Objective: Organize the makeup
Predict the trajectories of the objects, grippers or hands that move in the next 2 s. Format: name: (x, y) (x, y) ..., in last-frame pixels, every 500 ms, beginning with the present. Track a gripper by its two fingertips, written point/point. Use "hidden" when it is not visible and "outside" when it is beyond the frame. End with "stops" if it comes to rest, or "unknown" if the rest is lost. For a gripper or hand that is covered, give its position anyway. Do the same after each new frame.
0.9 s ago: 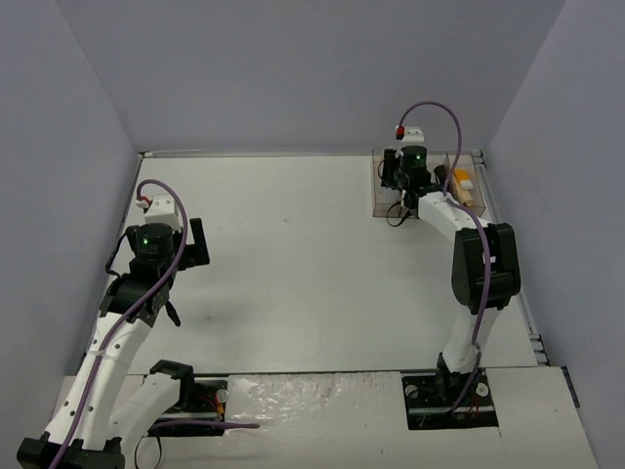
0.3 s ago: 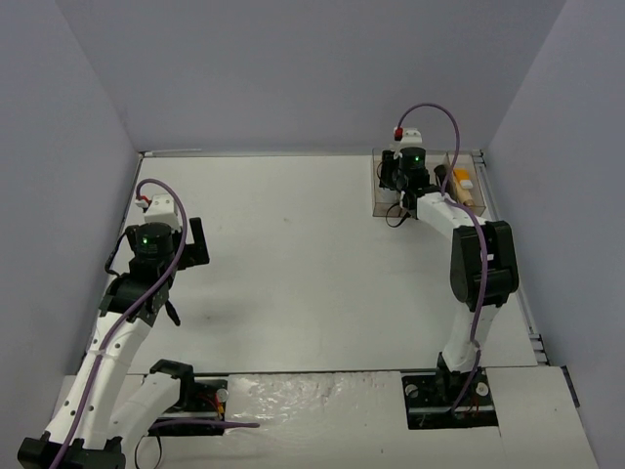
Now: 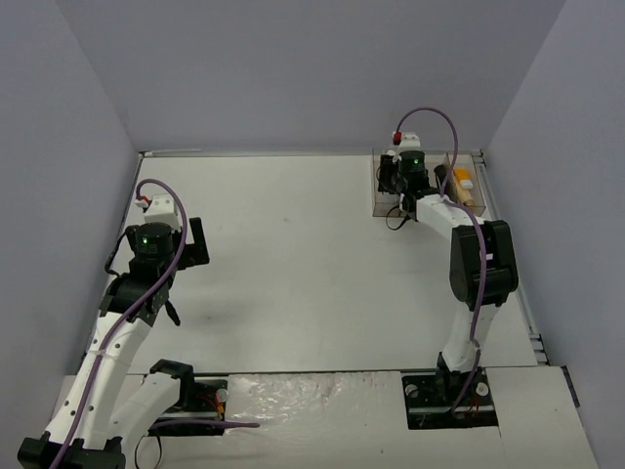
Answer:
robot's left gripper: (162, 246)/(200, 242) (161, 246)/(200, 242) (154, 243)/(193, 240) (147, 250)/(188, 247) (159, 264)/(198, 261)
robot's right gripper: (384, 180)/(396, 179) (378, 178)/(408, 177) (434, 177)/(475, 180) (459, 231)/(503, 237) (457, 244)/(500, 250)

